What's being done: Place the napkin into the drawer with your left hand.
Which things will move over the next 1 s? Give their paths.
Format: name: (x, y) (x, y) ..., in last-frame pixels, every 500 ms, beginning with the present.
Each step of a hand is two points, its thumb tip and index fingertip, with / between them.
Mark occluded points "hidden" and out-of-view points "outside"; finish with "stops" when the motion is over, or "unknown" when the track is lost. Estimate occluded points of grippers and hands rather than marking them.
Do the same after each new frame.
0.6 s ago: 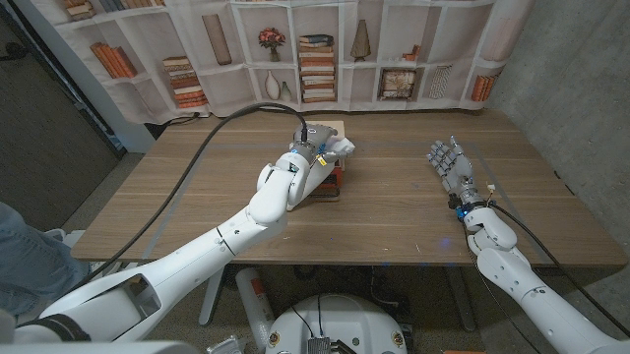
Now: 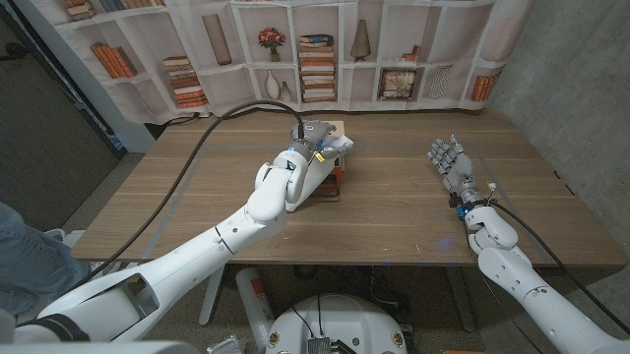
left robot hand: (349, 148)/(337, 131) (354, 139)/(339, 120) (357, 132)/(340, 112)

